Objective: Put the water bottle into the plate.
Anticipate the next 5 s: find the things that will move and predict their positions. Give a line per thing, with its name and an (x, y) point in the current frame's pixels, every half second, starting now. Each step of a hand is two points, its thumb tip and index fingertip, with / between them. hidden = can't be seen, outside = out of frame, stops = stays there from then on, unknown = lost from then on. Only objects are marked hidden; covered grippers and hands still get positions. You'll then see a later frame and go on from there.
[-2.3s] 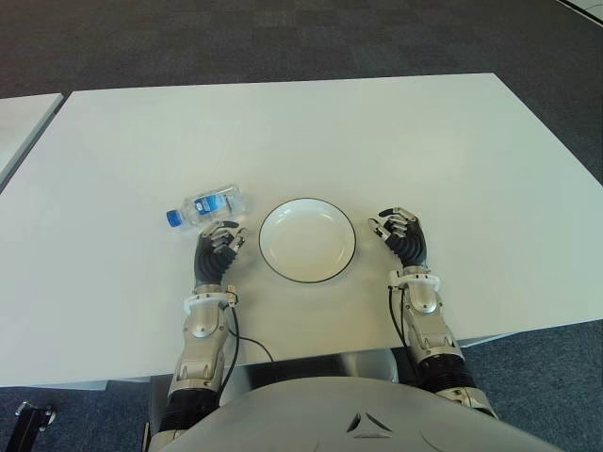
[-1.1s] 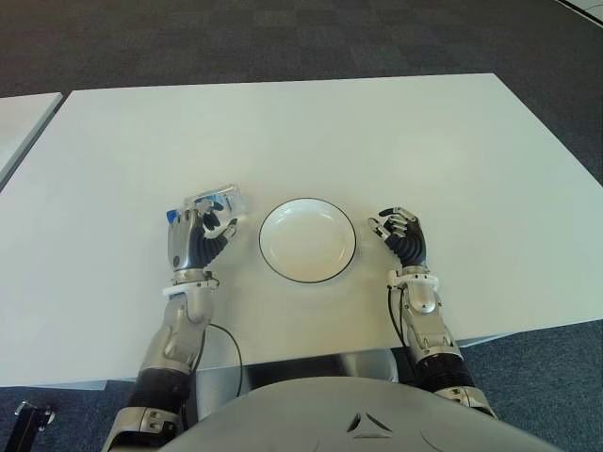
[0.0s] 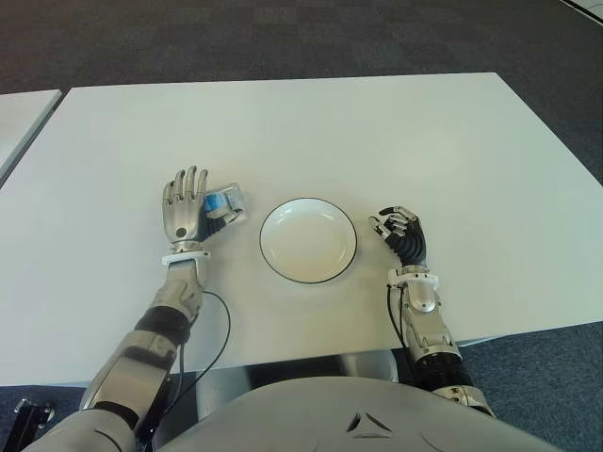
clear water bottle with blue cap: (208, 206) (209, 201) (209, 196) stops

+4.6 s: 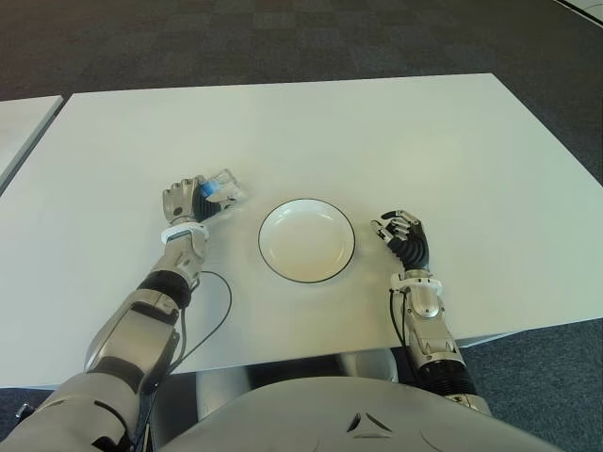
clear water bottle with blue cap: (206, 193) (212, 195) (221, 193) (226, 174) (244, 168) (277, 174) (309, 201) (312, 222) (314, 224) stops
left robot hand: (235, 201)/(204, 179) (241, 201)/(209, 181) (250, 202)/(217, 181) (256, 187)/(221, 158) (273, 183)/(239, 148) (306, 196)/(281, 154) (333, 227)/(318, 184) (331, 249)/(312, 205) (331, 247)/(316, 204) (331, 249)/(316, 206) (330, 251)/(330, 202)

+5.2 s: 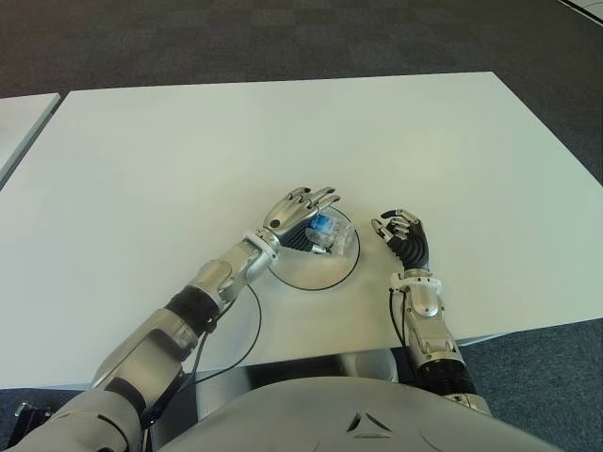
left robot hand: (330, 252)/(339, 198) (335, 252)/(340, 200) (337, 253)/(340, 200) (334, 250)/(333, 196) (318, 241)/(312, 187) (290, 230)/(284, 180) (262, 218)/(255, 173) (244, 214)/(235, 174) (243, 223)/(227, 187) (237, 224)/(220, 200) (230, 223)/(214, 211)

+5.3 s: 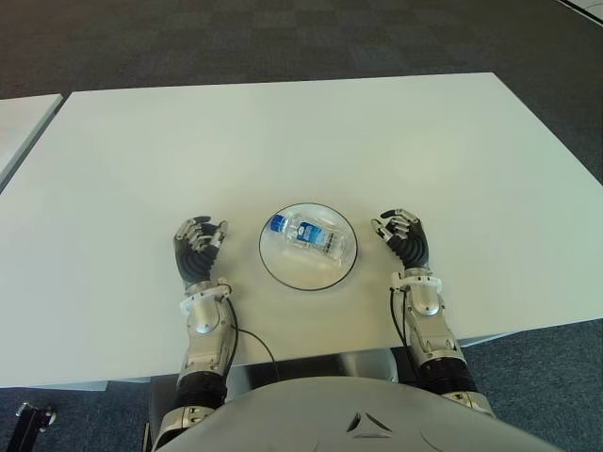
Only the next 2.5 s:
left robot hand: (226, 222)/(210, 218) (233, 222)/(220, 218) (235, 222)/(221, 218) (247, 226)/(236, 219) (253, 228)/(243, 219) (253, 228)/(243, 219)

